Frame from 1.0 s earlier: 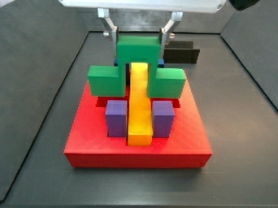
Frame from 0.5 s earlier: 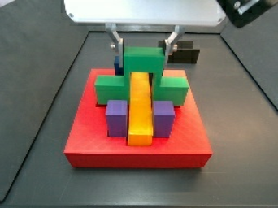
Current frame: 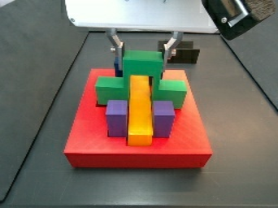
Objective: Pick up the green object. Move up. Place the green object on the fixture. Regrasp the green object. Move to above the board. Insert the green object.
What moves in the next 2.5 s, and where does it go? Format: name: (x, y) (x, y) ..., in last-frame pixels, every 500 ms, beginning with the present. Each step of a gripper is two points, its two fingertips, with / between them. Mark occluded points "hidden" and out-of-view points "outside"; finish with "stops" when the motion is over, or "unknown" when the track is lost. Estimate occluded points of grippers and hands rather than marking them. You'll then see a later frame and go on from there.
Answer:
green arch-shaped block: (142, 81) (140, 81) (139, 81) (139, 81) (140, 84) (140, 93)
gripper: (153, 68)/(131, 67) (152, 66)/(131, 65) (150, 68)/(129, 67) (150, 68)/(129, 67) (152, 72)/(131, 72) (150, 82)/(130, 82)

